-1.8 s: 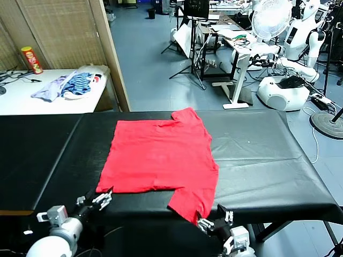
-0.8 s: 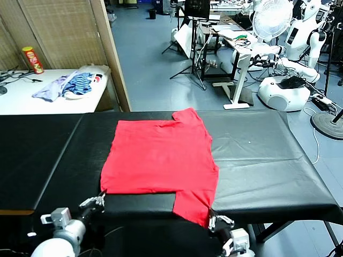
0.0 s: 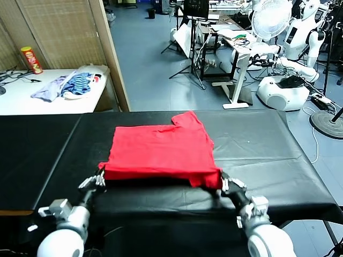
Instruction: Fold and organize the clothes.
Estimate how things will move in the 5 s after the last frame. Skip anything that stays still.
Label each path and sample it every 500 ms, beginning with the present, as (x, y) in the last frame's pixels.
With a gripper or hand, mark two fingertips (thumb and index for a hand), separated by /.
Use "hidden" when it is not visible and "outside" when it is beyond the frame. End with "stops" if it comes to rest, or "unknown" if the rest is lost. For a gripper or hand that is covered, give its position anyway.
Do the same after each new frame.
red T-shirt: (165, 152) (163, 149) (163, 149) (164, 151) (165, 155) (165, 160) (165, 164) stops
human hand: outside outside outside outside outside outside outside (338, 108)/(333, 106) (336, 115)/(328, 111) (337, 114)/(331, 110) (340, 109)/(335, 107)
robot's left gripper: (104, 165)/(106, 165) (106, 159)/(109, 159) (99, 168)/(119, 167) (109, 173)/(114, 172) (103, 174)/(104, 174) (95, 191)/(105, 191) (92, 170)/(114, 171) (107, 135)/(124, 133) (111, 138)/(127, 136) (120, 136)/(122, 135) (113, 131)/(114, 131)
robot's right gripper: (213, 159)/(212, 159) (211, 155)/(203, 157) (216, 172)/(202, 177) (212, 177)/(210, 178) (219, 186)/(218, 186) (228, 192)/(212, 198) (237, 142)/(217, 145) (218, 124)/(201, 126) (206, 127)/(193, 129) (198, 125)/(197, 125) (205, 128)/(204, 128)

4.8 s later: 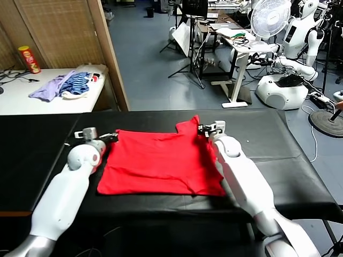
red T-shirt: (164, 162) (162, 168) (161, 173) (161, 176) (161, 176) (159, 171) (158, 168) (157, 168) (155, 168) (152, 166) (150, 165)
robot's left gripper: (117, 131)/(118, 131) (110, 140)/(112, 140) (105, 160)/(106, 160) (92, 169)/(111, 170) (104, 164)/(122, 161) (106, 159)/(108, 158) (97, 156)/(110, 155) (100, 168)/(116, 165) (101, 161)/(103, 161) (80, 155)/(82, 156) (150, 153)/(152, 153)
robot's right gripper: (200, 123)/(198, 123) (212, 140)/(210, 140) (212, 168)/(210, 169) (230, 154)/(211, 157) (216, 153)/(201, 154) (209, 150)/(207, 150) (213, 150)/(200, 151) (218, 150)/(200, 152) (225, 149)/(206, 151) (222, 150)/(203, 152) (224, 151)/(205, 153)

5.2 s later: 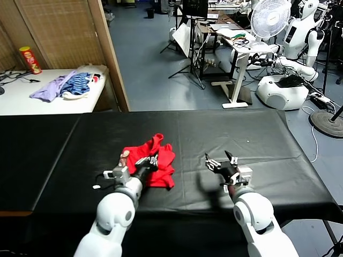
red T-shirt: (148, 164) (147, 167) (147, 167) (147, 167) (147, 167) (144, 167) (116, 164) (96, 160) (123, 163) (131, 166) (142, 161)
robot's left gripper: (158, 152)/(160, 152) (157, 152)/(172, 151) (115, 160)/(134, 158) (106, 165)/(125, 162) (114, 168)/(128, 161) (125, 166)/(127, 164) (103, 164)/(105, 163) (67, 143)/(70, 143) (145, 158)/(152, 159) (145, 151)/(166, 157) (128, 155)/(150, 159)
robot's right gripper: (222, 152)/(202, 154) (203, 152)/(185, 156) (175, 149)/(157, 155) (193, 145)/(175, 154) (201, 151)/(181, 158) (206, 154)/(185, 160) (217, 158)/(196, 164) (215, 158)/(194, 163) (203, 163)/(183, 169) (177, 165)/(159, 167) (157, 159)/(152, 160)

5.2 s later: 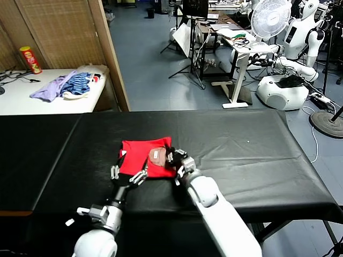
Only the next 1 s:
robot's left gripper: (127, 156)/(149, 160) (120, 164)/(141, 166) (97, 185)/(120, 186)
robot's right gripper: (163, 150)/(162, 151) (193, 145)/(176, 155) (228, 180)/(205, 185)

